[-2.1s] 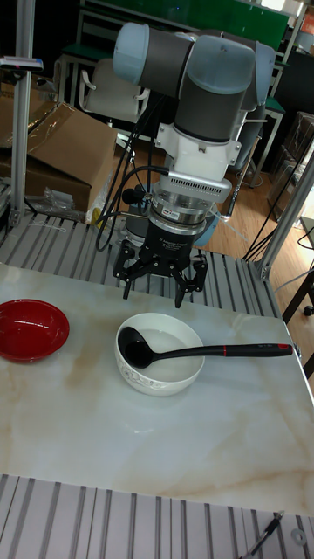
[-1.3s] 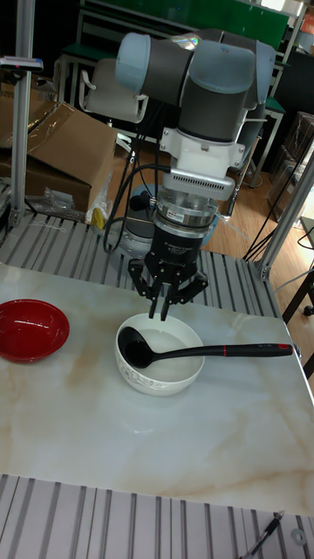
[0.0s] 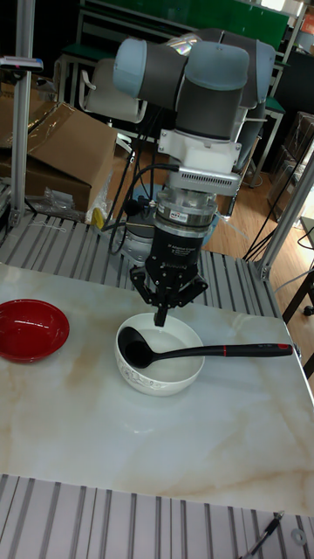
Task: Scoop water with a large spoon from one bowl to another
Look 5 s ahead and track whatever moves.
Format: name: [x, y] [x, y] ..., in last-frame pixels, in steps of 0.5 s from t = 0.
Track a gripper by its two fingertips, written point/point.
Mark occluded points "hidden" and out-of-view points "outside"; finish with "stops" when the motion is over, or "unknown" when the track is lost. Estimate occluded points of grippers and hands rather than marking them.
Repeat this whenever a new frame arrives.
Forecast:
black two-finger gripper: [157, 325]/[161, 326] [171, 331]/[175, 331] [179, 335]/[183, 336] [184, 336]/[192, 335] [188, 336]/[201, 333] [191, 336]/[204, 331] [195, 338]/[206, 331] [201, 344]/[213, 336] [208, 346]/[218, 337] [213, 346]/[222, 335] [217, 348]/[225, 337]

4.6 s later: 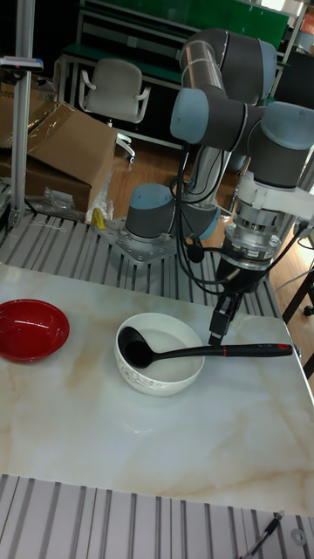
black two-finger gripper: [214, 345]/[222, 335] [218, 348]/[225, 337] [224, 349]/[231, 338] [231, 351]/[236, 339] [239, 356]/[240, 340] [241, 358]/[241, 343] [239, 360]/[239, 345] [237, 360]/[237, 346] [235, 360]/[234, 346] [238, 360]/[238, 346] [240, 360]/[240, 347]

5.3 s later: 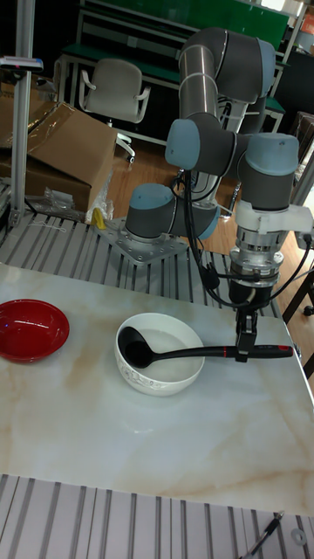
black ladle with red accents: [195, 351] [195, 351] [195, 351] [196, 350] [198, 347] [205, 344] [213, 341] [218, 339] [221, 339] [224, 339] [225, 338]
black two-finger gripper: [241, 361]/[241, 347] [239, 361]/[239, 348] [237, 362]/[237, 348] [237, 361]/[237, 350] [239, 359]/[239, 352] [247, 356]/[247, 349] [255, 353]/[255, 346] [261, 351]/[261, 344] [265, 351]/[264, 344] [268, 351]/[267, 344] [268, 350]/[267, 343]

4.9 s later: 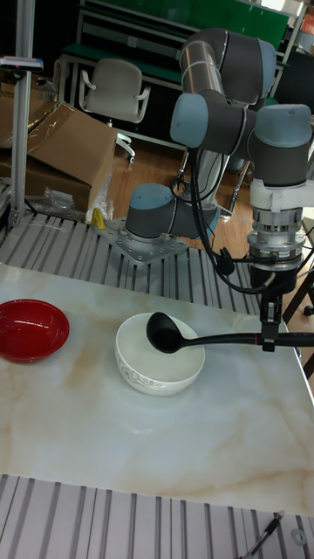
black ladle with red accents: [225, 338] [221, 334] [217, 330] [213, 327] [210, 325] [206, 323] [204, 321] [203, 318] [201, 314] [198, 311] [192, 308]
black two-finger gripper: [268, 350]/[267, 343] [264, 347]/[264, 340] [260, 342]/[259, 335] [256, 340]/[256, 333] [252, 338]/[252, 331] [249, 336]/[249, 329] [246, 333]/[246, 326] [244, 330]/[244, 323] [242, 326]/[243, 320] [239, 323]/[239, 317] [232, 320]/[232, 314]

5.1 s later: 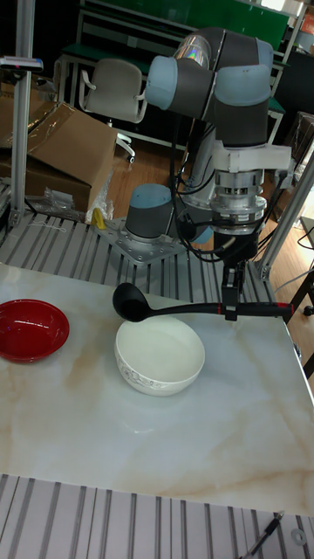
black ladle with red accents: [190, 308] [184, 307] [176, 307] [169, 307] [162, 307] [155, 305] [149, 302] [147, 300] [147, 299] [145, 297] [140, 294]
black two-finger gripper: [231, 319]/[231, 313] [225, 318]/[226, 312] [218, 317]/[218, 311] [210, 317]/[211, 311] [203, 316]/[204, 309] [197, 313]/[198, 307] [190, 310]/[192, 303] [188, 307]/[189, 301] [187, 305]/[189, 299] [185, 302]/[187, 296] [180, 298]/[182, 292]

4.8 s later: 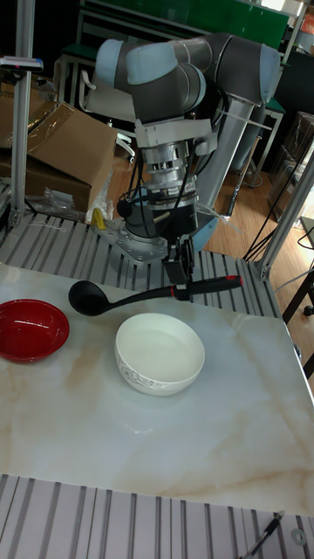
black ladle with red accents: [143, 295] [136, 291] [128, 287] [122, 284] [116, 287] [109, 289] [103, 292] [97, 297] [91, 302] [86, 310] [81, 320]
black two-finger gripper: [184, 299]/[185, 293] [176, 296]/[177, 290] [168, 294]/[170, 288] [162, 291]/[164, 285] [156, 293]/[158, 287] [151, 295]/[153, 289] [145, 299]/[147, 293] [140, 304]/[142, 298] [134, 310]/[136, 304] [129, 318]/[131, 311] [124, 327]/[126, 321]

